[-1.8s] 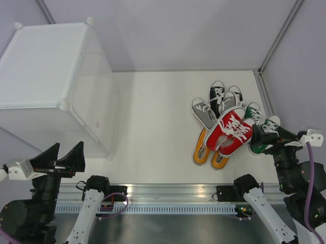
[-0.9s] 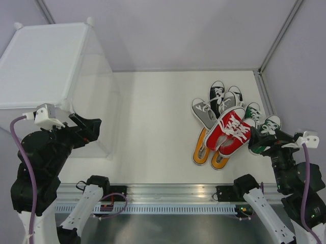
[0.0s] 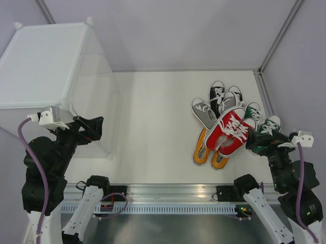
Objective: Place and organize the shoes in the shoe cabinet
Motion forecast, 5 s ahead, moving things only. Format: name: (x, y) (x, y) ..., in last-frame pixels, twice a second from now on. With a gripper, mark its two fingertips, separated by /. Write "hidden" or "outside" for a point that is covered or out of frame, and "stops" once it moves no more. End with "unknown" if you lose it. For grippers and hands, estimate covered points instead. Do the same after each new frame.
white shoe cabinet: (59, 87) (59, 87) (59, 87) (59, 85) (60, 80) (61, 77) (61, 77) (61, 75) stops
translucent cabinet door: (96, 91) (97, 91) (98, 91) (102, 88) (106, 83) (107, 80) (107, 80) (115, 76) (124, 71) (132, 66) (138, 61)
robot's left gripper: (82, 119)/(101, 116) (82, 120)/(102, 117) (85, 116)/(104, 114) (97, 109)/(115, 111) (105, 96)/(121, 98) (107, 96)/(123, 98) (95, 101)/(113, 101) (117, 96)/(133, 97) (133, 85)/(151, 86) (148, 58)/(166, 59) (160, 49)/(177, 53)

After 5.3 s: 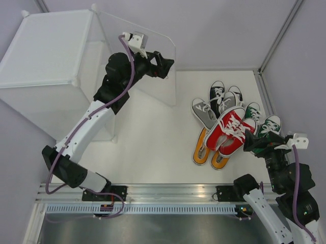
translucent cabinet door: (142, 58) (143, 55) (146, 48) (146, 42) stops
robot's left gripper: (156, 53)/(173, 60) (154, 54)/(169, 56) (155, 36)/(171, 34) (145, 35)/(162, 33) (132, 60)/(154, 59) (125, 98)/(145, 99) (129, 118)/(147, 122) (127, 120)/(145, 125) stops
robot's right gripper: (247, 129)/(269, 130) (247, 129)/(268, 130) (243, 128)/(265, 128) (237, 127)/(259, 126) (236, 128)/(258, 127) (230, 119)/(251, 120) (216, 129)/(227, 131) (208, 134)/(217, 137) (223, 127)/(234, 132) (230, 145)/(241, 150) (239, 148)/(239, 149)

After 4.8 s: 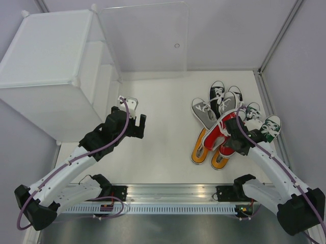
red sneaker: (237, 138) (245, 128) (229, 122) (196, 119) (164, 117) (150, 115) (150, 115) (150, 115) (150, 115) (151, 114) (150, 101)
robot's left gripper: (126, 120)/(144, 125) (126, 120)/(144, 125) (126, 120)/(144, 125) (126, 120)/(144, 125) (128, 121)/(145, 127) (131, 122)/(148, 127) (157, 116)/(174, 121) (167, 113)/(181, 116) (169, 115)/(179, 118) (171, 116)/(173, 116) (173, 100)/(173, 100)
robot's right gripper: (234, 145)/(241, 149) (244, 146)/(244, 146) (253, 118)/(253, 118) (184, 105)/(184, 105) (160, 116)/(161, 115) (164, 113)/(174, 104) (193, 115)/(211, 111) (198, 123)/(215, 120) (198, 126)/(215, 123) stops

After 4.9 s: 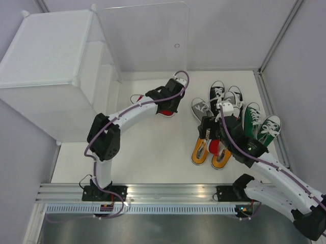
red sneaker: (153, 106) (128, 62) (111, 43) (100, 38) (92, 37) (87, 38) (85, 41) (84, 44) stops
robot's left gripper: (173, 108)/(173, 108) (158, 56)/(158, 56) (136, 46)/(136, 46) (123, 38)/(123, 38) (115, 37)/(115, 37) (105, 33)/(108, 34) (97, 28)/(114, 35) (101, 27)/(121, 32) (104, 54)/(124, 53) (108, 87)/(128, 85) (108, 99)/(129, 97)
robot's right gripper: (199, 127)/(215, 124) (199, 127)/(215, 125) (197, 130)/(213, 127) (194, 132)/(210, 129) (193, 134)/(208, 130) (191, 136)/(206, 132) (190, 137)/(204, 133) (188, 137)/(202, 133) (190, 135)/(204, 131) (198, 131)/(214, 130) (196, 134)/(211, 131)

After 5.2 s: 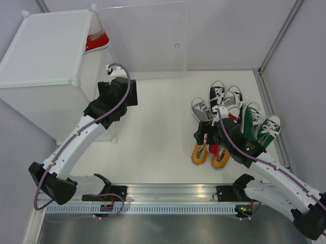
robot's left gripper: (110, 97)/(130, 95) (100, 55)/(119, 49) (89, 49)/(104, 43) (86, 53)/(93, 49) (81, 53)/(90, 47) (83, 49)/(95, 43) (87, 56)/(103, 48) (104, 47)/(119, 42) (116, 39)/(132, 37) (110, 43)/(125, 40) (108, 45)/(124, 43)
robot's right gripper: (195, 134)/(209, 131) (192, 133)/(206, 130) (190, 136)/(203, 132) (189, 137)/(202, 133) stops

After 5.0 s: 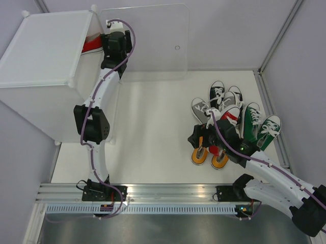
red sneaker: (223, 130) (223, 130) (223, 130) (223, 130) (223, 130) (226, 123) (192, 111) (166, 109) (155, 115) (152, 117) (152, 117)
robot's left gripper: (109, 45)/(124, 43) (128, 46)/(146, 47) (130, 96)/(147, 99) (127, 123)/(143, 127) (126, 124)/(142, 128) (125, 124)/(141, 127) (123, 124)/(140, 127) (122, 124)/(138, 127) (123, 125)/(140, 128) (138, 126)/(154, 131) (158, 122)/(169, 130)
robot's right gripper: (189, 139)/(201, 135) (194, 135)/(208, 133) (214, 132)/(227, 135) (227, 136)/(234, 139) (220, 138)/(226, 141) (229, 135)/(229, 135) (202, 114)/(202, 114) (165, 112)/(165, 112) (155, 117)/(165, 109) (182, 103)/(201, 98) (196, 120)/(214, 116)

